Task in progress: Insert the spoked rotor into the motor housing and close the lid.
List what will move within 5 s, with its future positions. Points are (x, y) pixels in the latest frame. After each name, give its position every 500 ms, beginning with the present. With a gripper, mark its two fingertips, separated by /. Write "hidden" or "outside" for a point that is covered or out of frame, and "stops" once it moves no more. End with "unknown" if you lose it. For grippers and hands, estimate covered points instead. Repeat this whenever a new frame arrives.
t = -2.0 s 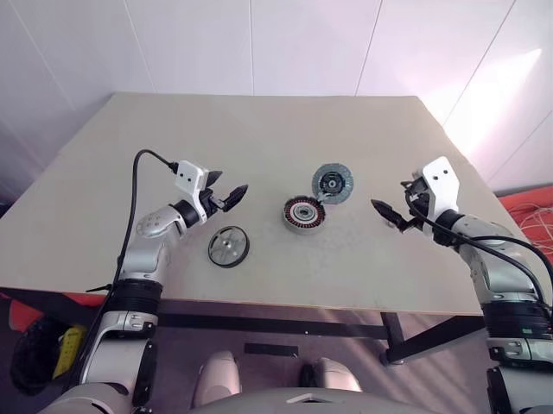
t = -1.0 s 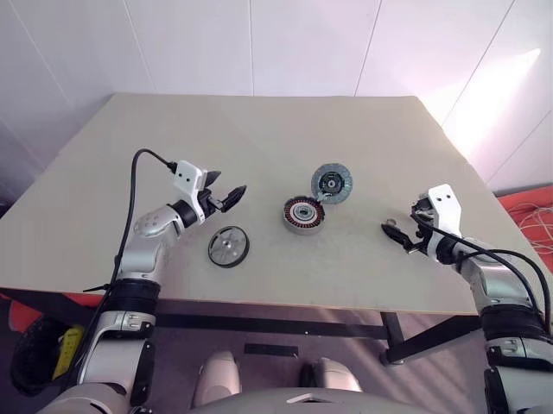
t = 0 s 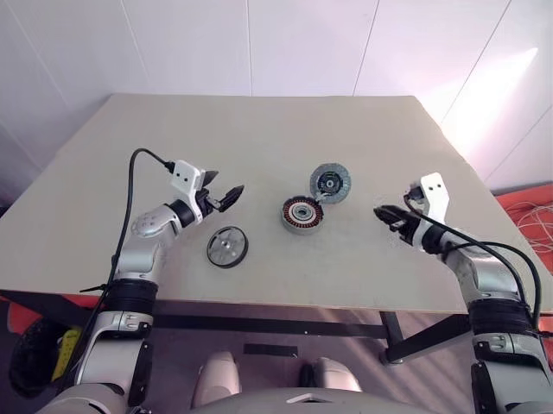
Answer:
left gripper: (245, 185)/(219, 171) (243, 184)/(217, 170) (241, 183)/(216, 169) (244, 189)/(219, 174) (249, 199)/(226, 182) (254, 208)/(233, 191) stops
right gripper: (373, 210)/(381, 206) (324, 222)/(330, 215) (308, 210)/(312, 204) (301, 208)/(305, 202) (298, 211)/(302, 205) (296, 213)/(300, 207) (296, 212)/(300, 206) (291, 218)/(308, 202) (291, 216)/(307, 201) (295, 211)/(303, 202) (295, 209)/(300, 204)

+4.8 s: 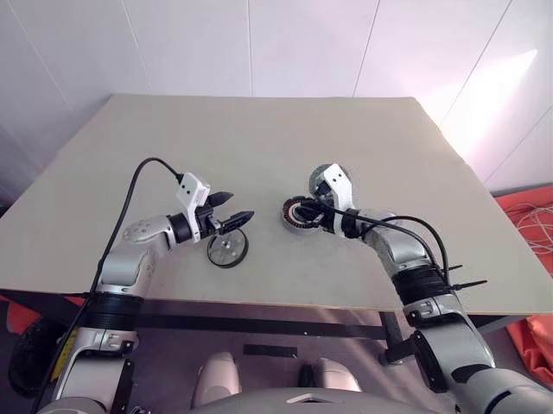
left gripper: (255, 212)/(234, 194) (254, 212)/(233, 194) (254, 212)/(233, 195) (253, 212)/(232, 195) (253, 213)/(232, 195) (252, 213)/(232, 195) (252, 213)/(231, 194) (245, 212)/(224, 195) (222, 221)/(206, 214) (211, 244)/(203, 245) (219, 256)/(212, 261)
right gripper: (295, 210)/(300, 204) (296, 209)/(300, 204) (297, 209)/(300, 204) (298, 208)/(300, 204) (295, 205)/(298, 201) (293, 201)/(296, 199) (295, 202)/(297, 199) (298, 198)/(301, 195) (303, 191)/(306, 189) (307, 191)/(309, 189) (309, 191)/(311, 188)

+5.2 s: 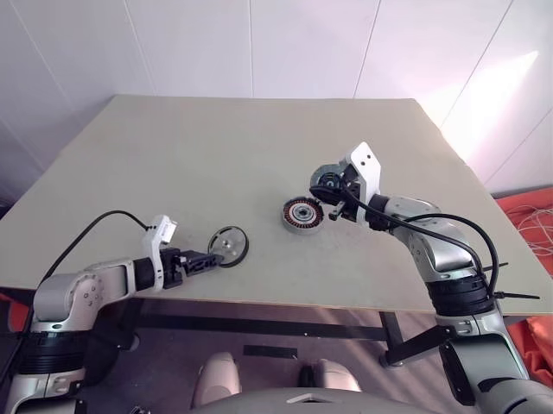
small metal gear: (302, 211) (302, 211) (302, 211) (302, 211) (303, 212) (306, 213) (314, 216) hidden hidden hidden hidden
spoked rotor: (228, 247) (237, 245) (239, 246) (242, 243) (247, 232) (274, 195) (306, 195) (312, 208) (314, 213) (317, 213) (319, 212)
round motor housing: (303, 215) (303, 215) (303, 215) (303, 215) (304, 215) (307, 216) (314, 219) (314, 219) (314, 220) (318, 220) (320, 220)
round motor lid: (332, 184) (332, 184) (332, 184) (332, 184) (332, 184) (334, 185) (343, 187) (343, 187) (344, 188) (347, 189) (349, 190)
left gripper: (224, 257)/(216, 263) (239, 246)/(235, 249) (236, 241)/(233, 245) (238, 239)/(235, 243) (242, 228)/(240, 232) (266, 191)/(264, 196) (298, 191)/(296, 195) (305, 202)/(302, 206) (308, 204)/(305, 209) stops
right gripper: (309, 191)/(311, 188) (309, 191)/(311, 188) (309, 191)/(311, 188) (310, 191)/(312, 188) (319, 198)/(321, 196) (355, 236)/(357, 234) (357, 240)/(359, 237) (359, 237)/(360, 235) (359, 235)/(360, 232) stops

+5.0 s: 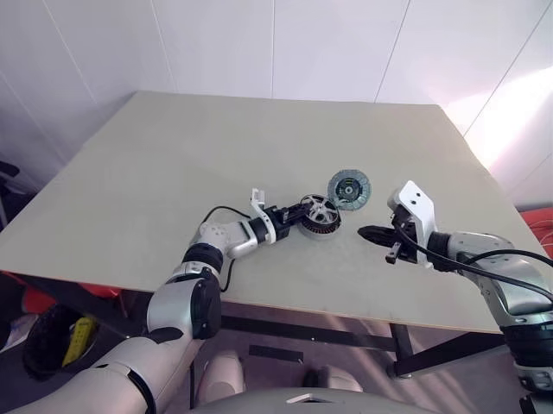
spoked rotor: (319, 212) (322, 216) (315, 215) (312, 220) (311, 221) (310, 223) (309, 223) (305, 220) stops
round motor housing: (320, 220) (321, 221) (315, 222) (310, 225) (310, 225) (310, 226) (309, 226) (306, 224) stops
round motor lid: (349, 190) (351, 191) (347, 191) (347, 204) (349, 205) (351, 205) (350, 205) (342, 200) (339, 197) stops
left gripper: (312, 204)/(309, 209) (315, 204)/(312, 210) (309, 200)/(305, 209) (303, 198)/(299, 209) (281, 193)/(279, 203) (256, 191)/(256, 201) (256, 192)/(254, 200) (254, 193)/(252, 199) stops
right gripper: (357, 231)/(359, 229) (355, 227)/(357, 224) (355, 226)/(357, 223) (355, 222)/(357, 219) (364, 212)/(366, 210) (376, 200)/(378, 198) (330, 209)/(332, 207) (306, 215)/(308, 213) (298, 207)/(299, 204) (294, 219)/(296, 216) (304, 209)/(306, 207)

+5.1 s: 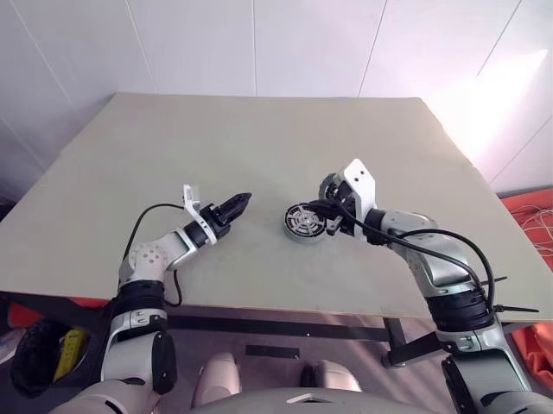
round motor lid: (339, 194) (340, 195) (340, 195) (341, 195) (340, 195) (336, 195) (326, 197) (310, 208) (306, 218) stops
right gripper: (307, 206)/(308, 204) (296, 207)/(298, 204) (301, 211)/(302, 209) (359, 191)/(361, 188) (384, 183)/(386, 181) (356, 188)/(357, 185) (332, 192)/(334, 189) (311, 205)/(313, 202) (306, 216)/(307, 213) (305, 213)/(307, 210) (309, 208)/(315, 202)

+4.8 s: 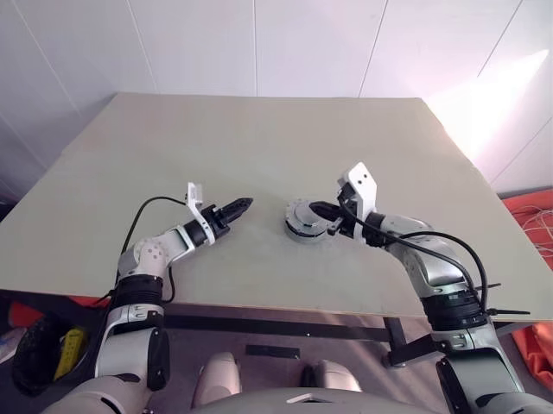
left gripper: (253, 198)/(251, 202) (261, 201)/(258, 204) (268, 203)/(265, 206) (268, 203)/(265, 207) stops
right gripper: (308, 206)/(310, 204) (311, 210)/(323, 201) (313, 215)/(335, 198) (309, 214)/(329, 195) (292, 217)/(311, 197) (288, 219)/(308, 200) (288, 220)/(308, 201) (289, 220)/(307, 201) (289, 219)/(306, 202) (289, 219)/(304, 202) (286, 219)/(301, 201)

